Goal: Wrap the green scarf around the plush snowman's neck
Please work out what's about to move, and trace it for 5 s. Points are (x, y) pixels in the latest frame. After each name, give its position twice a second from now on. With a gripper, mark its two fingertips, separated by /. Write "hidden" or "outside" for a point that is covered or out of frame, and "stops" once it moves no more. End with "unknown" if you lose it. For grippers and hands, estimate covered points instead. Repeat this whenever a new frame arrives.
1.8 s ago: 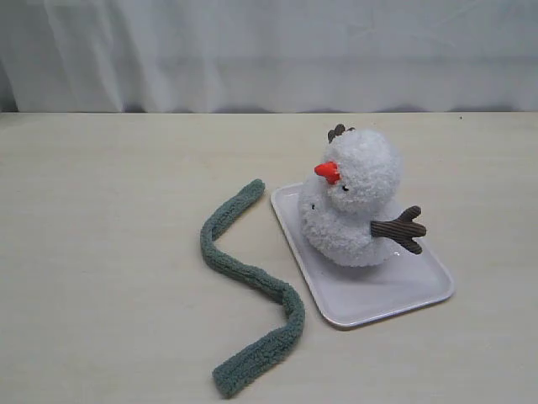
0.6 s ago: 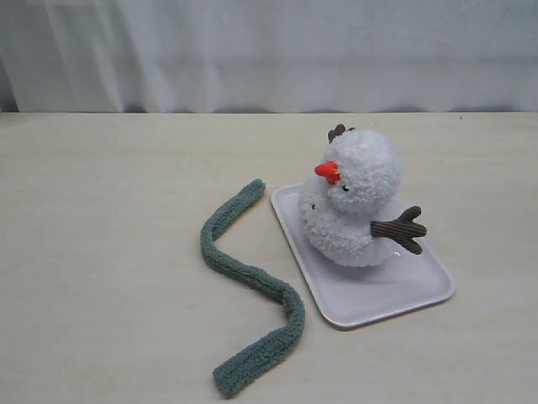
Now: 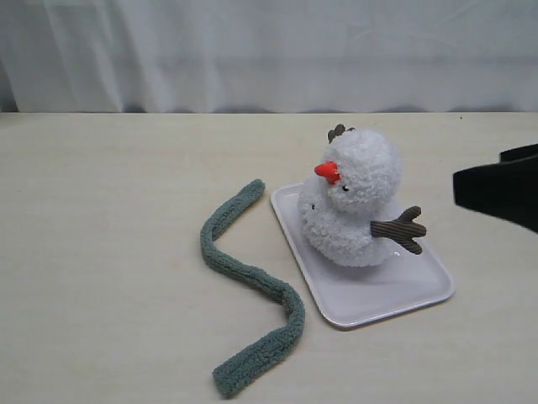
green scarf: (254, 280) (254, 280) (254, 280) (254, 280) (254, 280) (266, 284) (249, 271) (317, 205) (335, 196) (349, 192) (364, 196)
robot's right gripper: (455, 189)/(497, 170) (308, 241)/(352, 205) (221, 272)/(260, 237) (230, 291)/(256, 252) (225, 287)/(243, 258) (258, 278)/(259, 275) (222, 226)/(224, 222) (294, 139)/(297, 135) (305, 110)/(308, 106) (374, 125)/(377, 121) (407, 148)/(410, 145)

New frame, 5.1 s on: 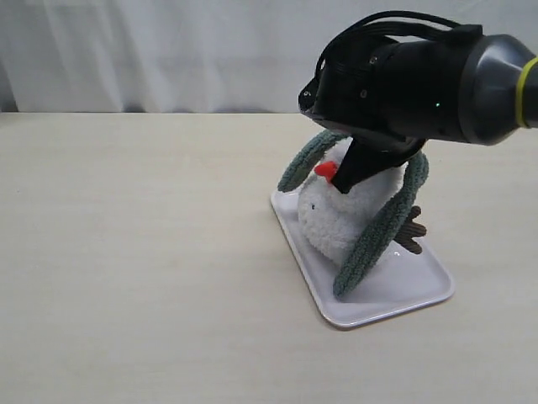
green scarf: (367, 197) (363, 193) (358, 189) (356, 188) (359, 190) (361, 193) (359, 196) (357, 198) (360, 194) stops
robot's right gripper: (402, 147)/(405, 144) (388, 110)/(392, 108) (365, 126)/(369, 124) (366, 127)/(370, 125) (378, 126)/(381, 123) (392, 124)/(395, 121) (368, 147)/(398, 130) (361, 147)/(394, 134) (364, 144)/(398, 133) (359, 141)/(387, 132) (377, 128)/(381, 127)

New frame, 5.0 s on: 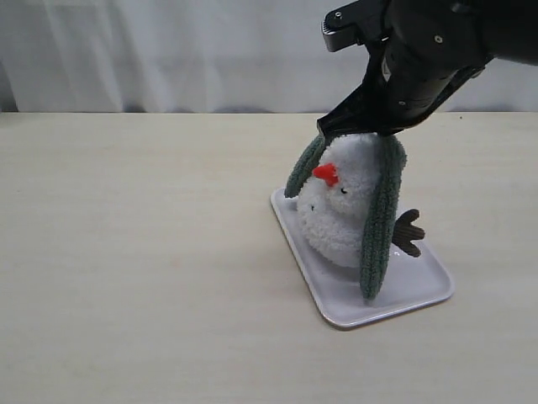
green scarf: (362, 193) (367, 190) (364, 196) (366, 196) (366, 196) (366, 196) (365, 196) (362, 195) (354, 187) (348, 181) (353, 188)
robot's right gripper: (377, 128)/(381, 127) (397, 124)/(400, 122) (395, 158)/(398, 157) (396, 154)/(409, 148) (388, 149)/(418, 139) (415, 200)/(447, 194) (378, 255)/(405, 253) (354, 259)/(389, 258) (358, 254)/(362, 254) (334, 238)/(338, 238) (328, 234)/(337, 235)

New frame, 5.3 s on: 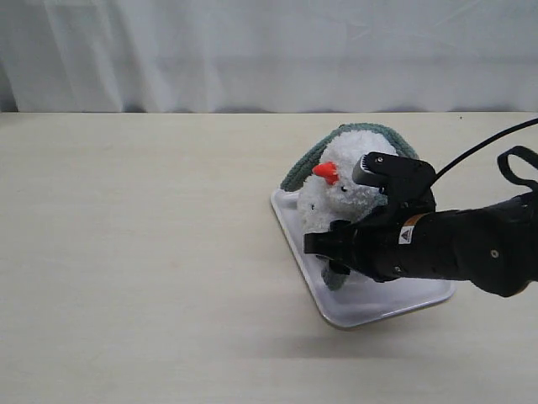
green scarf: (356, 192) (364, 195) (371, 197) stops
robot's right gripper: (318, 251)/(356, 254) (338, 256)/(387, 258) (319, 274)/(367, 273) (366, 167)/(370, 166) (408, 183)/(412, 183) (395, 166)/(399, 166) (427, 212)/(440, 211) (399, 227)/(412, 226) (394, 217)/(406, 217) (362, 211)/(374, 211) (392, 264)/(434, 257)

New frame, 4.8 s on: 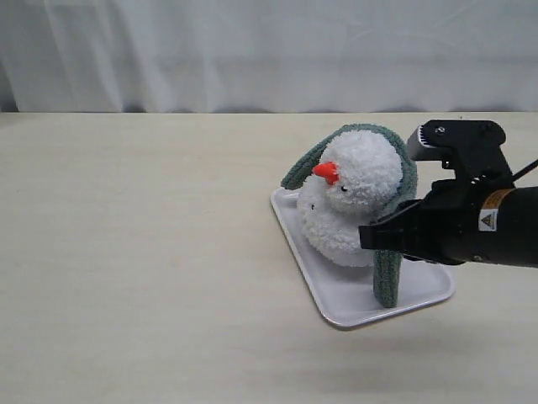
green scarf: (373, 200) (373, 200) (363, 199) (342, 189) (347, 194) (350, 203) (350, 203) (350, 203) (348, 206) stops
robot's right gripper: (380, 230)/(399, 228) (375, 277)/(417, 270) (357, 262)/(374, 259) (322, 230)/(324, 231) (305, 253)/(328, 254) (356, 299)/(394, 295) (414, 193)/(419, 192) (410, 121)/(414, 121) (382, 152)/(385, 151) (377, 116)/(397, 113) (326, 162)/(385, 150)

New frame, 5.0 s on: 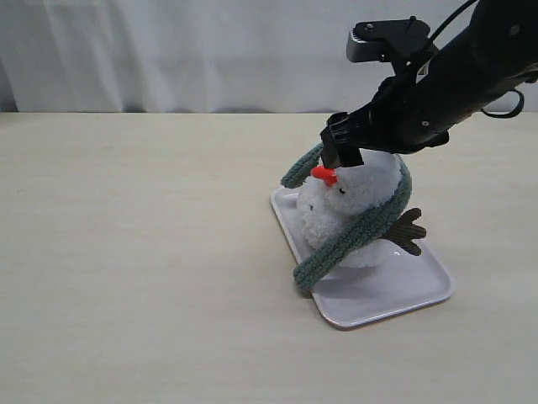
green scarf: (350, 209) (349, 209) (335, 213) (317, 213) (301, 209) (298, 204) (299, 205) (301, 211) (303, 218) stops
white plush snowman: (351, 202) (350, 203) (335, 208) (317, 210) (303, 210) (301, 201) (304, 198) (306, 201) (307, 205) (305, 200) (304, 199)
white rectangular tray: (361, 255) (361, 255) (349, 252) (328, 245) (305, 237) (301, 235) stops
robot's right gripper: (326, 162)/(385, 150) (332, 172)/(374, 160) (328, 186)/(344, 172) (302, 200)/(299, 174) (315, 195)/(310, 172) (301, 158)/(327, 112) (276, 119)/(278, 118) (241, 130)/(244, 129) (269, 162)/(271, 161) (259, 171)/(261, 169) (235, 182)/(268, 172)

